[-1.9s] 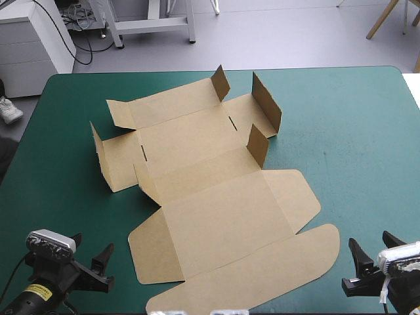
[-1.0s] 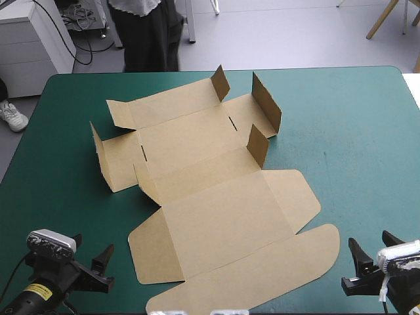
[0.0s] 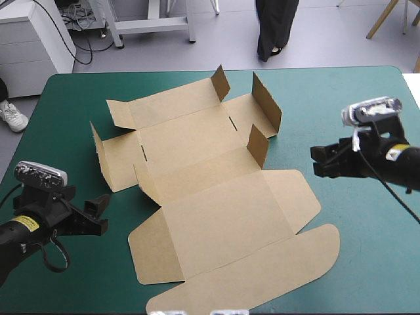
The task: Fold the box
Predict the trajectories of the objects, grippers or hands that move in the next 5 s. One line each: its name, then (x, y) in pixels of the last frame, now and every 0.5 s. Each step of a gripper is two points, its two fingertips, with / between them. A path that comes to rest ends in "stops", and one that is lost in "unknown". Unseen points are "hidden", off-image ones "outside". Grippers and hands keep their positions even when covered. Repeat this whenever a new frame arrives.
brown cardboard box: (213, 190) (213, 190) (213, 190) (213, 190) (213, 190) (216, 190) (226, 191) (230, 189) (226, 186) (222, 184) (221, 184)
left gripper: (74, 187)/(109, 196) (73, 190)/(107, 199) (74, 196)/(108, 205) (75, 197)/(108, 206) (75, 198)/(108, 208) (75, 199)/(108, 209) (73, 199)/(107, 209) (71, 200)/(104, 209) (67, 200)/(100, 209) stops
right gripper: (312, 150)/(342, 144) (256, 127)/(277, 128) (240, 130)/(261, 127) (245, 138)/(264, 134) (250, 144)/(263, 140) (255, 145)/(260, 143) (255, 141)/(258, 139) (248, 137)/(250, 134) (235, 133)/(235, 130) (228, 131)/(228, 128) (222, 124)/(226, 118)

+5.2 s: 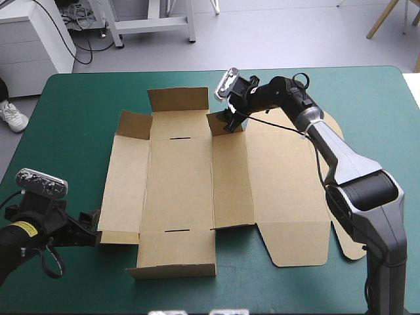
brown cardboard box: (221, 184) (221, 184) (221, 184) (221, 184) (221, 184) (221, 184) (221, 184) (222, 184) (228, 187) (238, 195) (245, 199)
left gripper: (66, 201)/(100, 211) (68, 200)/(102, 209) (68, 200)/(102, 209) (69, 202)/(102, 210) (75, 201)/(99, 208) (91, 196)/(89, 207) (109, 198)/(90, 212) (127, 196)/(116, 205) (140, 193)/(135, 196) (144, 187)/(141, 189) (159, 163)/(156, 163)
right gripper: (218, 119)/(226, 110) (247, 94)/(261, 104) (304, 151)/(324, 156) (340, 198)/(364, 200) (334, 210)/(361, 212) (325, 208)/(353, 209) (325, 210)/(353, 211) (325, 212)/(353, 213) (325, 213)/(353, 214) (325, 214)/(352, 215) (321, 215)/(349, 216)

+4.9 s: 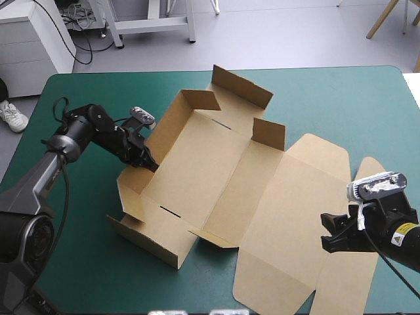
brown cardboard box: (246, 198) (239, 201) (243, 207) (249, 214) (238, 215) stops
left gripper: (157, 168)/(154, 169) (174, 135)/(172, 132) (196, 129)/(196, 125) (209, 130)/(209, 126) (196, 140)/(196, 136) (198, 141)/(198, 137) (198, 142)/(198, 138) (198, 142)/(198, 138) stops
right gripper: (322, 215)/(349, 216) (321, 215)/(348, 216) (331, 206)/(359, 208) (357, 180)/(383, 186) (355, 145)/(380, 150) (338, 112)/(354, 117) (340, 95)/(351, 102) (317, 97)/(327, 102) (313, 111)/(324, 115) (313, 126)/(325, 130) (313, 144)/(324, 147)

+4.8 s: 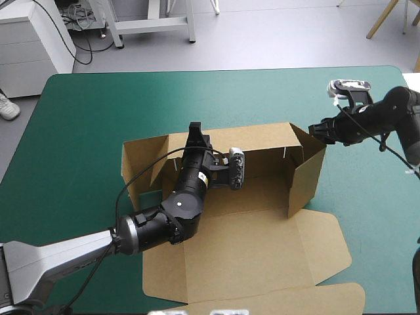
left gripper: (199, 142)/(199, 138) (203, 142)/(203, 138) (206, 142)/(206, 138) (204, 142)/(204, 138) (204, 142)/(204, 138) (205, 141)/(205, 137) (203, 141)/(203, 137) (214, 152)/(211, 139) (228, 164)/(221, 142) (230, 168)/(218, 137) (130, 94)/(95, 74)
right gripper: (316, 135)/(327, 141) (310, 155)/(320, 155) (305, 173)/(313, 168) (301, 182)/(313, 174) (296, 188)/(316, 177) (290, 186)/(311, 173) (280, 176)/(302, 165) (281, 170)/(299, 162) (284, 164)/(297, 160) (286, 159)/(295, 157) (287, 159)/(296, 158)

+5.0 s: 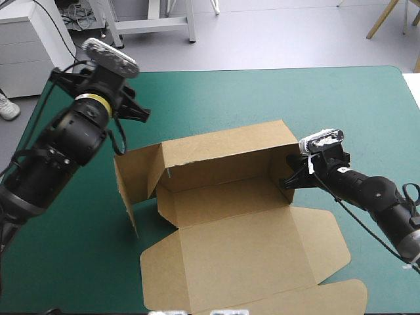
brown cardboard box: (234, 221) (236, 219) (237, 216) (243, 210) (241, 213) (243, 214) (246, 215) (246, 215) (246, 215) (246, 214) (249, 212)
left gripper: (132, 92)/(96, 71) (107, 121)/(91, 111) (81, 151)/(87, 151) (77, 157)/(86, 159) (78, 158)/(86, 160) (78, 159)/(86, 161) (78, 160)/(86, 162) stops
right gripper: (287, 159)/(295, 157) (290, 159)/(298, 158) (293, 158)/(301, 158) (303, 152)/(311, 152) (298, 149)/(305, 149) (286, 140)/(296, 139) (274, 130)/(288, 127) (289, 111)/(300, 111) (281, 147)/(292, 146) (281, 152)/(294, 149) (285, 147)/(297, 144)

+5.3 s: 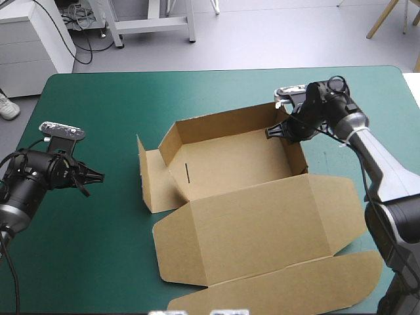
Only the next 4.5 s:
brown cardboard box: (253, 209) (244, 167) (251, 169) (255, 170) (260, 170) (262, 171) (257, 169) (234, 168) (221, 177) (212, 188)
left gripper: (77, 163)/(85, 165) (91, 160)/(95, 161) (145, 141)/(147, 143) (176, 126)/(177, 129) (189, 116)/(189, 120) (185, 103)/(186, 108) (190, 102)/(190, 107) (185, 104)/(183, 109) (175, 114)/(169, 119) (164, 125)/(153, 128)
right gripper: (290, 141)/(297, 139) (308, 105)/(315, 105) (313, 106)/(320, 104) (315, 105)/(322, 104) (316, 104)/(324, 102) (317, 103)/(324, 102) (312, 103)/(319, 102) (290, 105)/(297, 104) (277, 112)/(284, 112) (265, 122)/(272, 122)

